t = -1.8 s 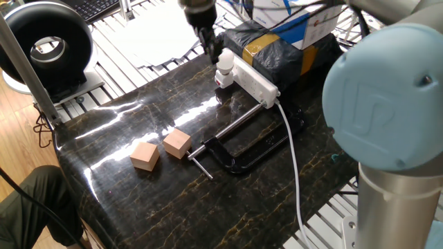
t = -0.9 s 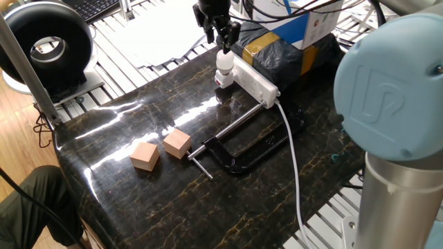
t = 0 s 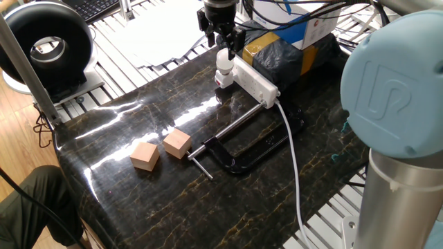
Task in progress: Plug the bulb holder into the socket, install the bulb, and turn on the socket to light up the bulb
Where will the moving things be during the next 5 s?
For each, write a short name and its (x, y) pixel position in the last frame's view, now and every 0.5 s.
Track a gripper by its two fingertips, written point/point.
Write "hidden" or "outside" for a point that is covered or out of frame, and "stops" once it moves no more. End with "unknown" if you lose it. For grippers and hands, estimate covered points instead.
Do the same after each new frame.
gripper: (230, 58)/(212, 47) (231, 61)/(214, 50) (231, 64)/(215, 53) (230, 64)/(215, 53) (230, 65)/(215, 54) (229, 64)/(217, 55) (226, 63)/(220, 58) (223, 61)/(223, 60) stops

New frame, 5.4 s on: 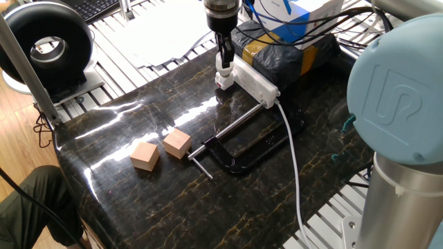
gripper: (222, 62)/(222, 62) (222, 62)/(222, 62) (223, 60)/(223, 60) (224, 60)/(224, 59) (223, 59)/(223, 59) (220, 66)/(222, 56) (221, 68)/(223, 51) (220, 67)/(221, 47) (220, 69)/(216, 50) (221, 67)/(211, 49) (222, 63)/(209, 48)

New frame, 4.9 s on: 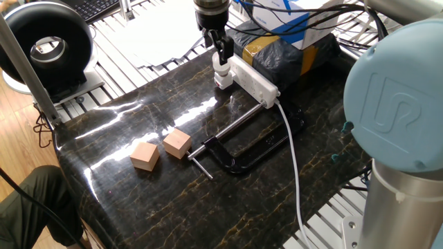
gripper: (222, 63)/(209, 48) (221, 64)/(209, 51) (220, 65)/(212, 56) (219, 66)/(214, 59) (218, 69)/(210, 55) (219, 66)/(205, 50) (226, 62)/(210, 49) (230, 63)/(213, 50) (228, 66)/(213, 54) (226, 66)/(215, 56) (226, 65)/(218, 58)

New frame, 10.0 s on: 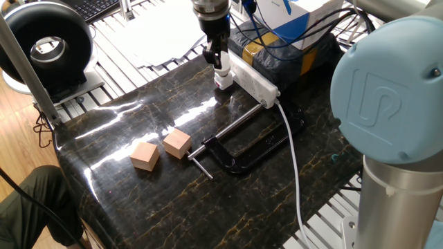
gripper: (218, 66)/(222, 57) (220, 66)/(225, 52) (220, 65)/(224, 50) (216, 68)/(219, 52) (217, 64)/(214, 47) (217, 59)/(207, 42) (220, 64)/(208, 49) (223, 67)/(210, 53) (222, 67)/(213, 57) (221, 66)/(216, 59) (220, 64)/(218, 61)

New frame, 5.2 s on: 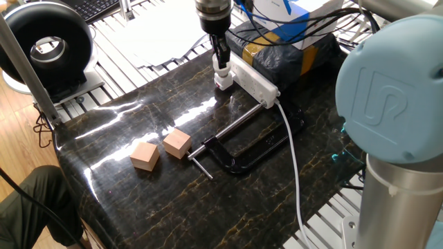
gripper: (220, 64)/(219, 62) (220, 63)/(220, 63) (218, 63)/(218, 62) (218, 61)/(218, 61) (219, 60)/(219, 60) (217, 64)/(219, 60) (214, 67)/(220, 57) (213, 68)/(221, 52) (212, 67)/(219, 48) (204, 62)/(206, 54) (194, 70)/(195, 70)

